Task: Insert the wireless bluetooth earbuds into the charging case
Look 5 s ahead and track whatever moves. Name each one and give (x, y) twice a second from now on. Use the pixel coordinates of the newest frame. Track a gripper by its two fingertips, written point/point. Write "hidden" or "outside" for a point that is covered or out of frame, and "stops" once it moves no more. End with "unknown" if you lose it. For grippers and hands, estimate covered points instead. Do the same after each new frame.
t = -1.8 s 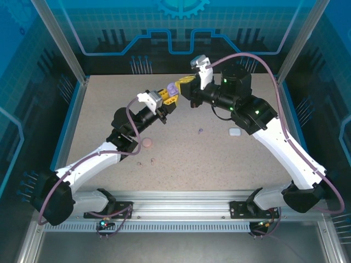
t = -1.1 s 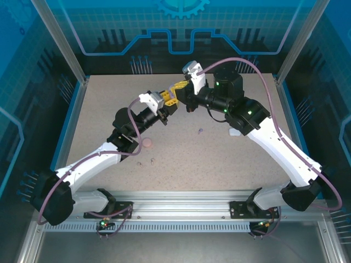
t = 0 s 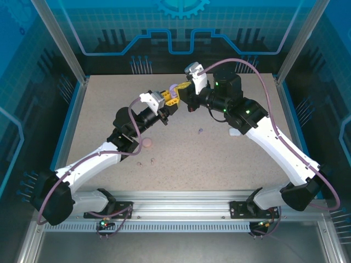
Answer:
robot's right gripper: (178, 88)/(178, 88) (179, 85)/(179, 85) (179, 86)/(179, 86) (179, 88)/(179, 88) (181, 86)/(181, 86) (179, 87)/(180, 87) (178, 88)/(178, 88) (178, 93)/(178, 93) (179, 93)/(189, 84) (211, 83)/(225, 84) (202, 121)/(212, 125)

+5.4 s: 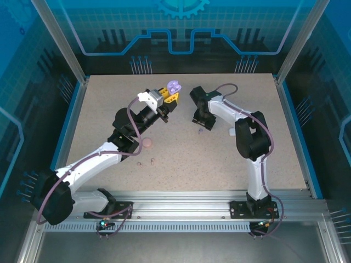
purple earbud: (200, 131) (200, 131) (200, 131) hidden hidden hidden hidden (182, 91) (181, 91) (180, 92) hidden
robot's left gripper: (174, 90)/(177, 93) (174, 90)/(177, 93) (174, 90)/(177, 93) (174, 90)/(177, 93) (174, 90)/(177, 93) (174, 91)/(178, 94) (177, 93)/(180, 97) stops
robot's right gripper: (199, 124)/(207, 128) (198, 128)/(205, 131) (198, 129)/(203, 132) (200, 130)/(202, 131) (201, 125)/(202, 126) (204, 97)/(205, 97) (204, 76)/(205, 76) (188, 82)/(189, 82) (183, 87)/(184, 87) stops

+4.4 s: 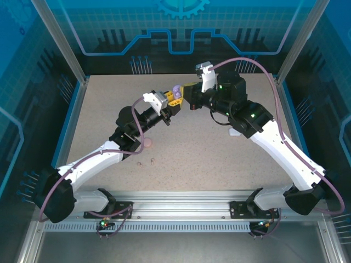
purple charging case: (178, 91) (179, 92) (179, 92) (181, 93) (186, 97) (192, 101) (196, 104) hidden hidden hidden (211, 133)
robot's left gripper: (179, 94)/(182, 97) (179, 95)/(182, 98) (179, 95)/(182, 98) (181, 96)/(183, 99) (191, 106)/(194, 110) (194, 107)/(197, 110) (195, 106)/(198, 109) (202, 120)/(205, 121) (212, 130)/(215, 129) (207, 135)/(214, 132) (188, 128)/(206, 125)
robot's right gripper: (183, 88)/(184, 87) (183, 89)/(183, 88) (180, 89)/(190, 86) (201, 70)/(213, 70) (185, 78)/(195, 78) (188, 93)/(198, 92) (208, 89)/(220, 91) (233, 118)/(244, 123) (233, 121)/(244, 127) (232, 121)/(242, 127) (232, 118)/(244, 126)

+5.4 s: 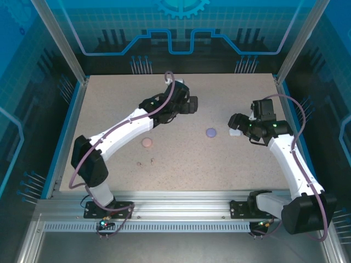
pink charging case: (147, 142) (147, 142) (147, 142) (148, 143) (149, 143) (150, 143) hidden (166, 142) (171, 139) stops
robot's left gripper: (171, 102)/(192, 102) (141, 105)/(162, 104) (121, 113)/(141, 106) (129, 128)/(144, 117) (138, 137)/(151, 126) (147, 142)/(160, 132) (160, 148)/(173, 138) (162, 145)/(175, 135) (166, 138)/(180, 129) (150, 116)/(164, 105) (129, 117)/(142, 104)
robot's right gripper: (232, 123)/(247, 130) (225, 120)/(244, 127) (191, 125)/(212, 128) (172, 130)/(191, 134) (175, 128)/(194, 134) (190, 126)/(208, 134) (199, 125)/(216, 133) (199, 125)/(217, 134) (198, 126)/(217, 134) (183, 130)/(202, 135) (167, 131)/(185, 135)

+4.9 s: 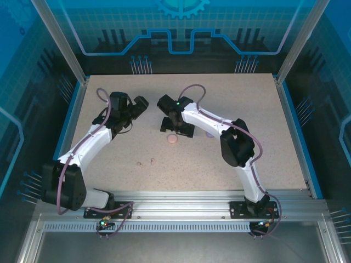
pink charging case: (172, 139) (172, 139) (172, 139) (172, 139) (173, 137) (181, 129) (184, 118) (182, 115) (179, 113) stops
robot's left gripper: (131, 116)/(144, 103) (126, 116)/(139, 103) (127, 117)/(140, 105) (134, 118)/(147, 105) (134, 123)/(145, 110) (139, 136)/(151, 124) (160, 128)/(170, 120) (171, 120)/(176, 116) (174, 116)/(178, 113) stops
robot's right gripper: (168, 131)/(186, 135) (163, 135)/(180, 137) (166, 138)/(180, 140) (165, 139)/(177, 140) (168, 139)/(176, 140) (177, 128)/(185, 131) (181, 110)/(188, 116) (176, 109)/(182, 116) stops

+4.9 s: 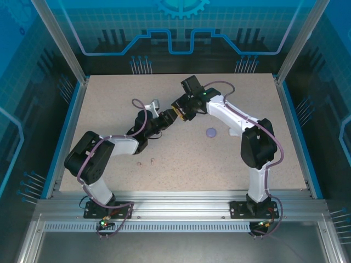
robot's right gripper: (174, 109)/(179, 115) (174, 109)/(179, 116) (173, 109)/(178, 116) (175, 110)/(180, 117) (185, 97)/(195, 111) (191, 109)/(202, 114) (181, 111)/(190, 112) (183, 111)/(190, 112) (188, 114)/(195, 116) (186, 109)/(191, 110) (183, 109)/(187, 110)

